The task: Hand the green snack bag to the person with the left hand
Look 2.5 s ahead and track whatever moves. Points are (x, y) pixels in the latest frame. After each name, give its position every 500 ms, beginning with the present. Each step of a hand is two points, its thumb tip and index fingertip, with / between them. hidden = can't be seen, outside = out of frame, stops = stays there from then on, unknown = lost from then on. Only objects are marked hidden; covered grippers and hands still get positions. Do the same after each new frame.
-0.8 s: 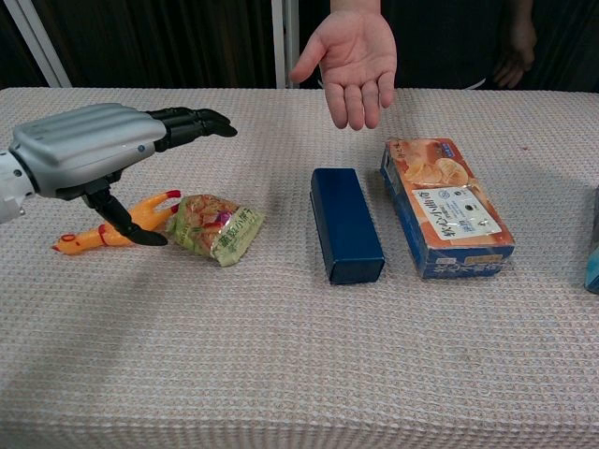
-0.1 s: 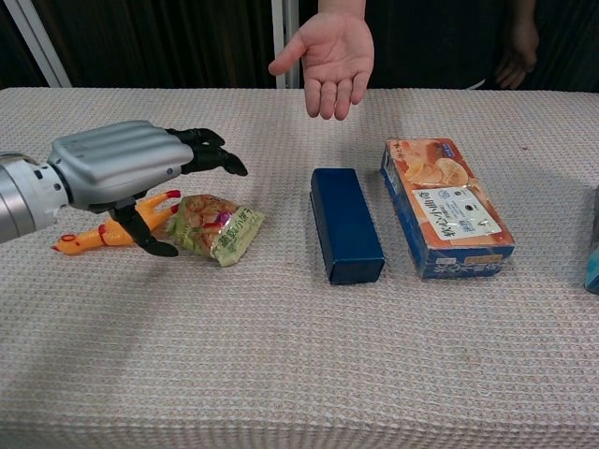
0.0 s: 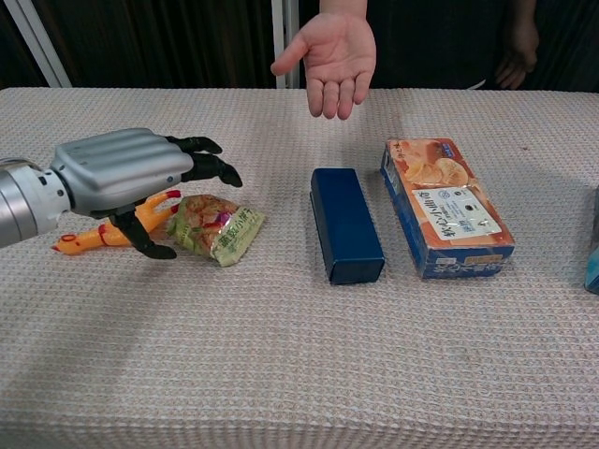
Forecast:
green snack bag: (214, 228) (216, 231) (197, 162) (243, 13) (276, 51) (282, 55)
robot hand: (175, 255)/(241, 184) (188, 246)/(228, 209) (174, 175)/(205, 137) (229, 26)/(245, 0) (266, 66)/(263, 30) (183, 62)/(201, 0)
human hand: (273, 71)/(315, 115) (271, 76)/(313, 119) (268, 80)/(307, 123) (241, 71)/(272, 112) (251, 54)/(274, 98) (256, 56)/(283, 98)

